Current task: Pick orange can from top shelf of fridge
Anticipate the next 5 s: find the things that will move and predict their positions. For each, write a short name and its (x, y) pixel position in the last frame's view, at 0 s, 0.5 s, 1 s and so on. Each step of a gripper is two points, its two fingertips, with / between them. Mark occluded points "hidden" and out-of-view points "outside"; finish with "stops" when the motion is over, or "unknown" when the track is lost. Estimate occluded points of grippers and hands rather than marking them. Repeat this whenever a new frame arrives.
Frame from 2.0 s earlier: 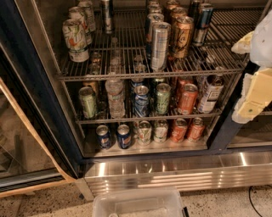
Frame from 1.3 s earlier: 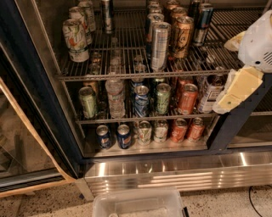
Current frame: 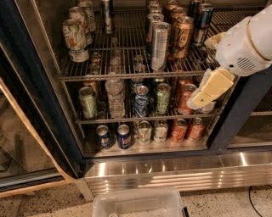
robot gripper: (190, 106)/(206, 43) (184, 101)/(205, 39) (178, 94)/(204, 33) (177, 89)/(208, 30) (176, 83)/(212, 28) (174, 78)/(215, 26) (170, 75)/(213, 24) (167, 71)/(212, 23) (163, 69)/(208, 23) (159, 66)/(204, 23) (156, 64)/(200, 23)

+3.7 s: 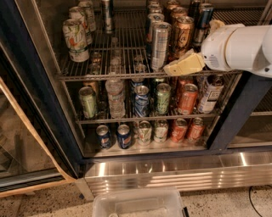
robot gripper: (165, 70)/(211, 22) (162, 68)/(207, 23) (158, 66)/(203, 23) (156, 63)/(200, 24) (157, 59)/(198, 28) (162, 53)/(196, 32) (168, 49)/(200, 34) (168, 49)/(206, 35) (168, 47)/(207, 33) stops

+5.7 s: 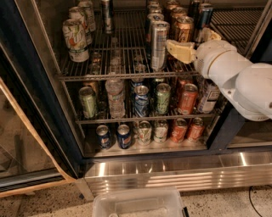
robot gripper: (168, 43)/(205, 30) (170, 39)/(206, 26) (171, 35)/(207, 22) (173, 34)/(210, 21) (173, 35)/(210, 23) (173, 37)/(208, 26) (172, 36)/(200, 28) (172, 35)/(199, 27) (172, 33)/(197, 28) stops

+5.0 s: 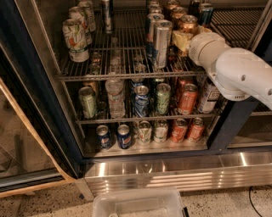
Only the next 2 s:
orange can: (186, 36) (190, 34) (193, 31) stops
robot gripper: (174, 33)/(198, 28) (178, 32)/(204, 25) (181, 28)/(208, 21) (181, 27)/(209, 19) (180, 26)/(210, 18)

